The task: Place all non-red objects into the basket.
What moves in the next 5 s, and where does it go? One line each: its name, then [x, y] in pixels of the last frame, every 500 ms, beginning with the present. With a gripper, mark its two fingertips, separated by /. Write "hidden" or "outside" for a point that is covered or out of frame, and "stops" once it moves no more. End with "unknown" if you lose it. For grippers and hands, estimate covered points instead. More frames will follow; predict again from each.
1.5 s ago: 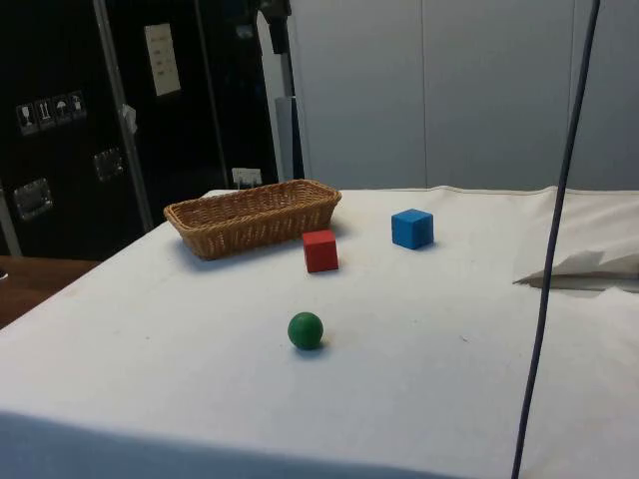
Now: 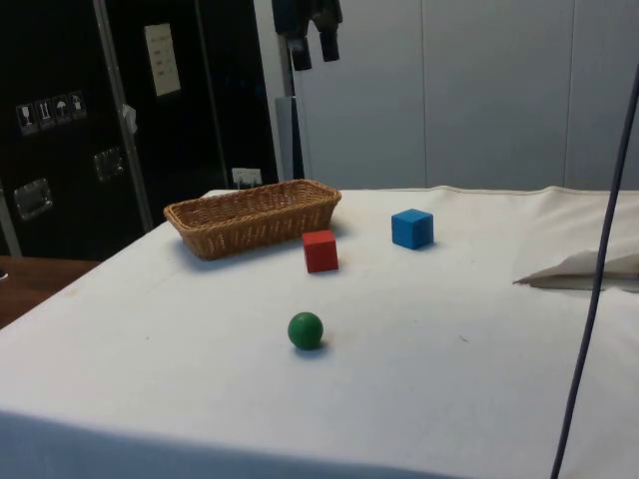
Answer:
robot gripper: [303, 68]/[332, 59] [314, 87]/[343, 75] [325, 106]/[355, 92] [333, 120]/[364, 104] [340, 132]/[372, 116] [348, 151]/[382, 134] [359, 165]/[395, 148] [380, 190]/[416, 172] [388, 207]/[425, 188] [396, 213]/[433, 194] [397, 220]/[435, 201]

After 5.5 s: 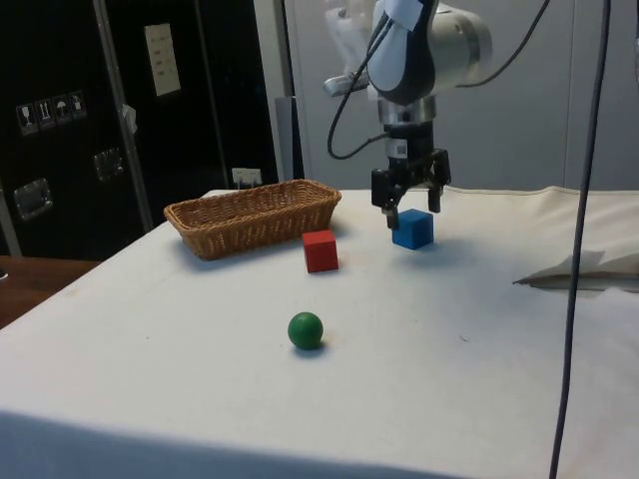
blue cube: [412, 229] [409, 230] [406, 231] [392, 215] [374, 195] [364, 179] [343, 157] [324, 158] [307, 169] [292, 185] [284, 202]
robot gripper: [393, 228]/[434, 211] [396, 234]/[427, 221] [398, 237]/[423, 227] [385, 222]/[410, 212] [367, 202]/[392, 193] [357, 186]/[382, 177] [335, 164]/[361, 156] [315, 165]/[341, 157] [297, 175]/[323, 167] [281, 191]/[307, 183] [268, 203]/[302, 193]

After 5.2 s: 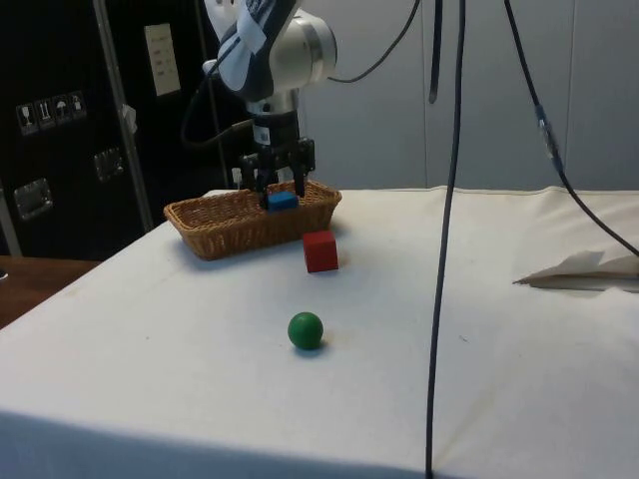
robot gripper: [264, 208]/[301, 196] [257, 199]/[300, 185] [255, 180]/[299, 166] [257, 156]/[301, 141] [260, 134]/[305, 119] [260, 133]/[309, 118] [265, 144]/[314, 128] [268, 157]/[317, 139] [263, 173]/[312, 153] [259, 192]/[307, 170] [258, 219]/[302, 194]

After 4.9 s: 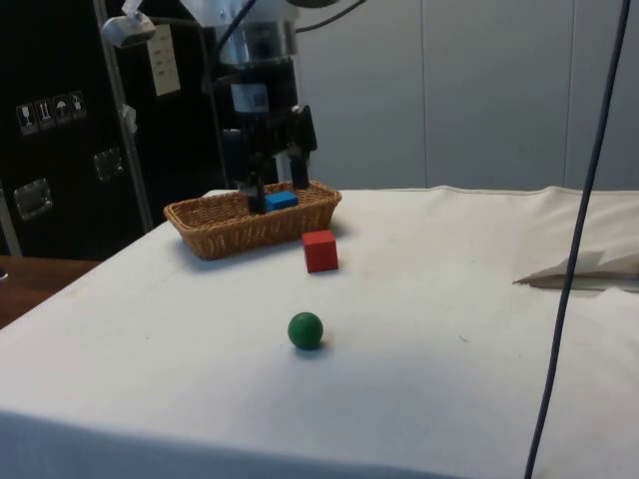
green ball: [306, 330] [306, 330] [306, 330] [306, 330] [306, 330] [306, 330] [307, 330] [303, 320] [290, 287] [274, 241] [258, 195]
robot gripper: [257, 212]/[302, 188] [262, 246]/[303, 219] [275, 283]/[311, 251] [279, 306]/[313, 272] [281, 326]/[314, 290] [284, 346]/[316, 309] [294, 350]/[317, 324] [293, 341]/[311, 319] [278, 307]/[298, 286] [261, 261]/[282, 241] [245, 213]/[267, 195]

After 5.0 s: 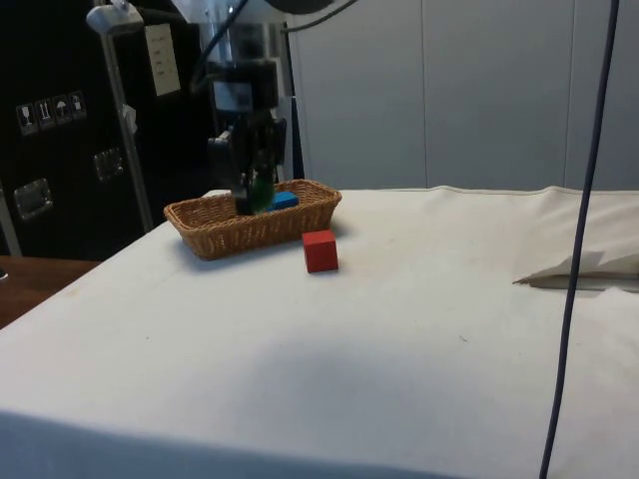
green ball: [258, 195] [244, 181] [225, 181] [230, 175] [231, 175] [236, 178] [244, 194] [239, 206] [251, 216] [255, 223] [257, 222]
robot gripper: [245, 213]/[267, 195] [231, 198]/[253, 182] [211, 196]/[234, 181] [216, 189]/[238, 176] [218, 188]/[239, 175] [226, 190]/[244, 179] [235, 207]/[252, 194] [229, 218]/[247, 206] [222, 220]/[252, 202] [222, 205]/[254, 187] [225, 187]/[258, 170]

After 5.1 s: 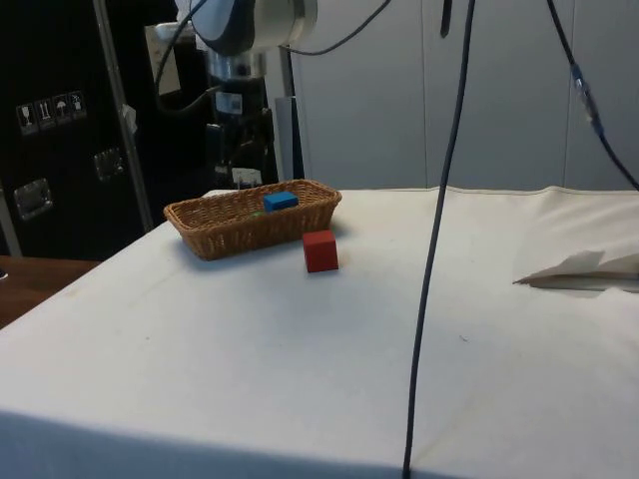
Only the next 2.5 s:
robot gripper: [226, 184]/[259, 167] [220, 187]/[252, 169] [213, 196]/[247, 178] [216, 200]/[249, 183] [222, 203]/[253, 187] [227, 206]/[256, 190]

